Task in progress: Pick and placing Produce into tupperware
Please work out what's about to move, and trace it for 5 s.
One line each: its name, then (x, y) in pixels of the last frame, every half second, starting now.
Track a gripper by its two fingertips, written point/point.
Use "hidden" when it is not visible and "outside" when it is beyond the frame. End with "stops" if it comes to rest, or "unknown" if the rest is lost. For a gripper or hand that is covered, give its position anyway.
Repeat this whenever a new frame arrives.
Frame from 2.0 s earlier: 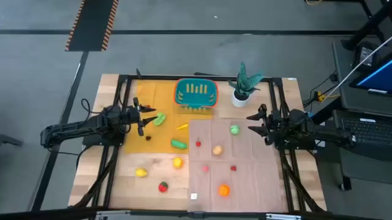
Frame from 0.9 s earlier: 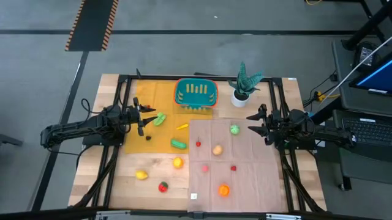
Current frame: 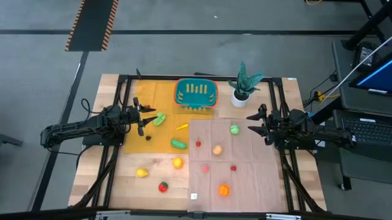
robot's left gripper: (157, 111)/(158, 117) (157, 111)/(158, 117) (157, 111)/(158, 117) (157, 111)/(158, 117) (157, 111)/(158, 117) (157, 112)/(157, 118) (157, 109)/(157, 115) (166, 109)/(167, 114) (170, 104)/(171, 109) stops
robot's right gripper: (249, 127)/(247, 119) (249, 127)/(247, 119) (249, 127)/(247, 119) (249, 127)/(247, 119) (248, 128)/(247, 119) (246, 132)/(245, 123) (244, 125)/(243, 115) (234, 120)/(234, 112) (232, 120)/(233, 112) (231, 122)/(232, 110) (235, 128)/(237, 117)

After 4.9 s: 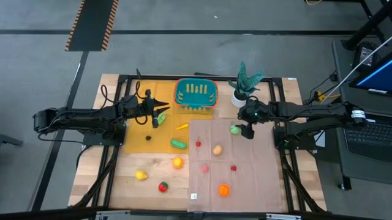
green toy cabbage: (235, 130) (235, 130) (235, 130) (235, 130) (235, 130) (235, 130) (233, 127) (230, 123) (227, 113) (228, 104) (225, 104)
robot's right gripper: (236, 127)/(238, 116) (234, 132)/(235, 121) (235, 134)/(235, 124) (234, 135)/(235, 125) (234, 135)/(235, 125) (234, 134)/(234, 126) (233, 134)/(235, 126) (230, 129)/(232, 121) (224, 115)/(227, 107) (227, 107)/(231, 99) (222, 109)/(224, 100)

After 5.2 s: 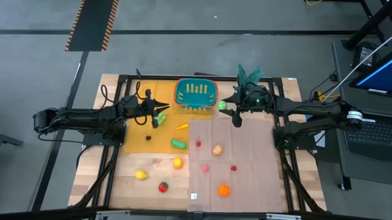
green toy cabbage: (222, 106) (221, 106) (214, 104) (204, 100) (200, 95) (199, 92) (199, 90) (199, 92) (198, 94) stops
robot's right gripper: (220, 111)/(221, 102) (219, 111)/(220, 102) (212, 109)/(214, 100) (201, 103)/(203, 94) (198, 99)/(200, 90) (199, 97)/(201, 89) (199, 95)/(199, 87) (198, 97)/(199, 89) stops

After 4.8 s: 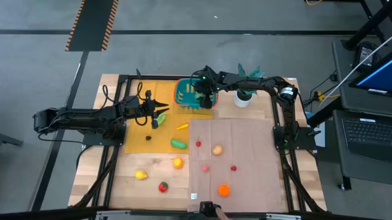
robot's left gripper: (169, 106)/(170, 108) (169, 106)/(169, 108) (169, 106)/(169, 106) (169, 106)/(169, 106) (169, 105)/(169, 107) (168, 103)/(170, 109) (161, 94)/(166, 102) (148, 92)/(154, 98) (144, 94)/(151, 101) (144, 100)/(151, 105) (145, 102)/(152, 107)
robot's right gripper: (197, 99)/(198, 89) (197, 97)/(198, 86) (201, 104)/(201, 93) (209, 113)/(211, 100) (218, 125)/(219, 113) (211, 125)/(213, 114) (210, 122)/(212, 111) stops

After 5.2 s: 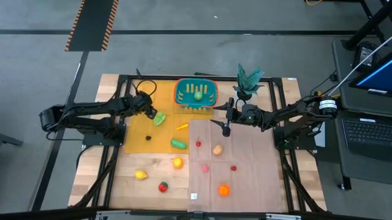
small red toy fruit: hidden hidden hidden hidden hidden hidden hidden (156, 101) (163, 109) (166, 111) (169, 109)
robot's left gripper: (144, 102)/(151, 107) (145, 105)/(151, 110) (146, 105)/(153, 110) (146, 105)/(152, 110) (146, 107)/(150, 110) (147, 106)/(150, 108) (150, 101)/(154, 104) (154, 99)/(156, 102) (166, 109)/(166, 114) (166, 109)/(166, 114) (171, 107)/(171, 112)

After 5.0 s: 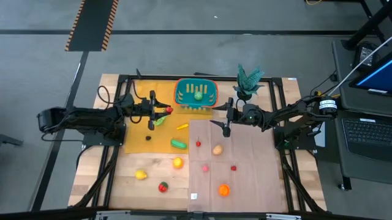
small red toy fruit: (169, 109) (181, 103) (190, 98) (190, 94) (190, 91) (190, 87) (191, 92) (191, 94) hidden hidden hidden
robot's left gripper: (171, 107)/(171, 112) (183, 100)/(183, 106) (193, 96)/(192, 101) (194, 93)/(194, 97) (194, 90)/(194, 95) (190, 86)/(191, 90) (192, 91)/(193, 95) (192, 93)/(193, 97) (192, 92)/(193, 98) (193, 89)/(193, 95) (179, 97)/(179, 104)

